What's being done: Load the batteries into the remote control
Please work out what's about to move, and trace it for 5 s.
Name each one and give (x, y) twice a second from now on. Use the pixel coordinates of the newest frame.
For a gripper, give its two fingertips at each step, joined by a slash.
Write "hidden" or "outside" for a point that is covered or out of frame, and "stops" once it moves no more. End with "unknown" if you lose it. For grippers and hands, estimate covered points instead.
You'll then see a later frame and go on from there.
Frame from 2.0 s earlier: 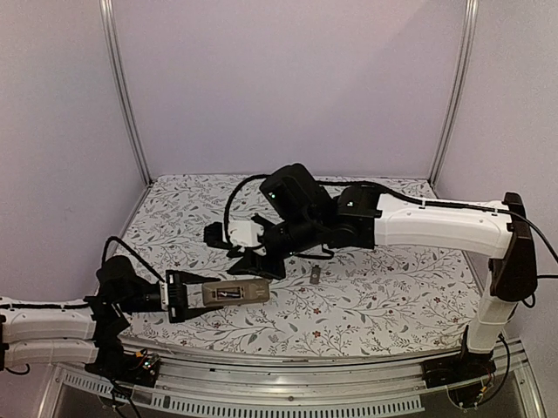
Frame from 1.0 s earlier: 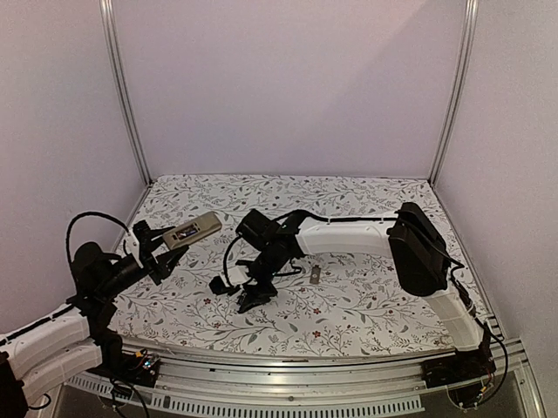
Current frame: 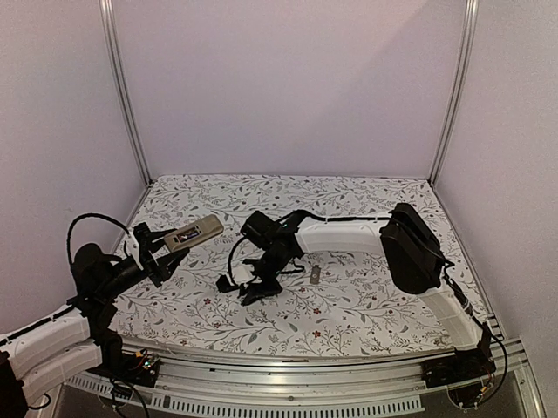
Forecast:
grey remote control: (194, 233) (198, 237) (202, 240) (206, 244) (210, 247) (214, 251) (219, 254) (223, 258) (227, 261) (231, 265) (235, 268)
small dark battery: (242, 294) (242, 293) (242, 292) (242, 291) (242, 289) (242, 288) (242, 287) (242, 286) stops
robot's left gripper: (176, 232)/(187, 247) (181, 237)/(190, 254) (210, 265)/(214, 287) (232, 260)/(235, 283) (233, 260)/(236, 283) (234, 262)/(238, 285) (234, 264)/(238, 286) (235, 266)/(238, 289) stops
robot's right gripper: (249, 302)/(245, 294) (256, 299)/(256, 298) (273, 222)/(273, 221) (234, 264)/(234, 262) (245, 266)/(245, 265) (243, 269)/(243, 267) (243, 271)/(243, 268) (241, 276)/(240, 268) (239, 275)/(238, 263) (236, 278)/(236, 265) (235, 282)/(234, 267)

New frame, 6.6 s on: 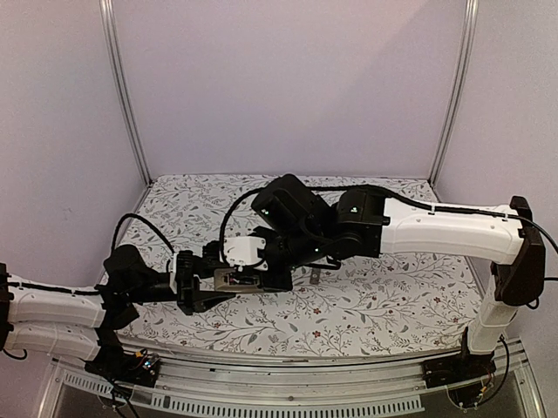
robot's right gripper: (239, 277)/(239, 274) (239, 281)/(238, 278) (240, 276)/(240, 273) (242, 274)/(243, 265) (240, 283)/(240, 269) (241, 291)/(240, 277) (240, 280)/(240, 280) (242, 285)/(242, 284) (245, 292)/(245, 289) (239, 278)/(238, 265) (240, 275)/(239, 269)

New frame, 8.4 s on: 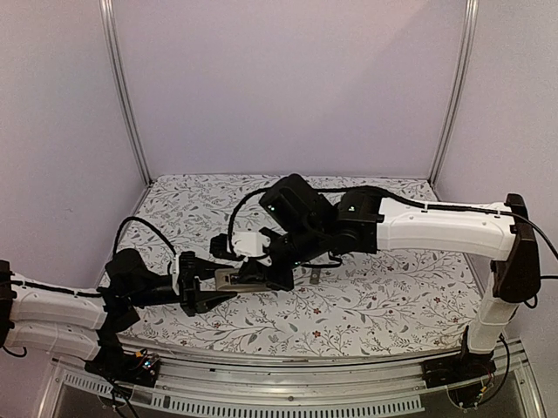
robot's right gripper: (242, 279)/(242, 274) (247, 279)/(247, 276) (242, 279)/(242, 276) (246, 286)/(246, 276) (245, 282)/(245, 275) (241, 278)/(241, 276) (242, 276)/(242, 274) (242, 279)/(243, 270) (241, 277)/(241, 274) (237, 279)/(237, 275) (256, 272)/(257, 269)

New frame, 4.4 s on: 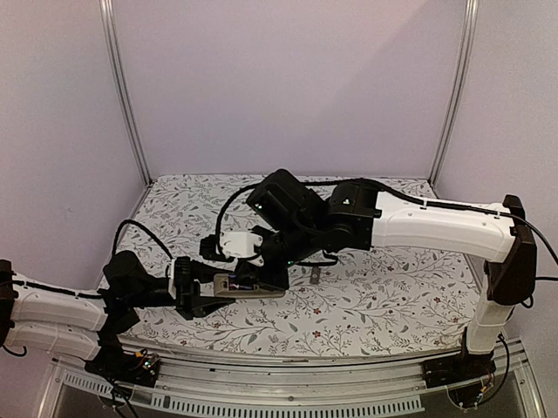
robot's right gripper: (237, 279)/(237, 275) (255, 273)/(255, 270) (255, 273)/(255, 269) (252, 279)/(252, 276) (251, 279)/(250, 267) (248, 275)/(248, 273) (229, 275)/(229, 273) (220, 276)/(220, 273) (226, 269)/(226, 266) (231, 276)/(231, 273) (234, 278)/(234, 275)

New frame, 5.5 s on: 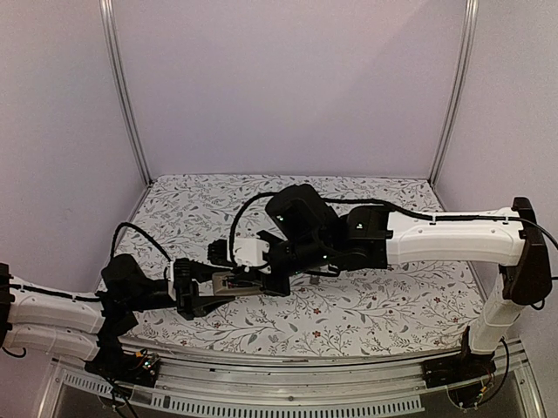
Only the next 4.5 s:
robot's right gripper: (235, 280)/(235, 272) (237, 282)/(237, 272) (238, 284)/(238, 272) (239, 282)/(239, 272) (239, 279)/(239, 276) (239, 283)/(239, 280) (240, 285)/(239, 278) (240, 287)/(240, 276) (238, 292)/(237, 275) (236, 281)/(236, 276)

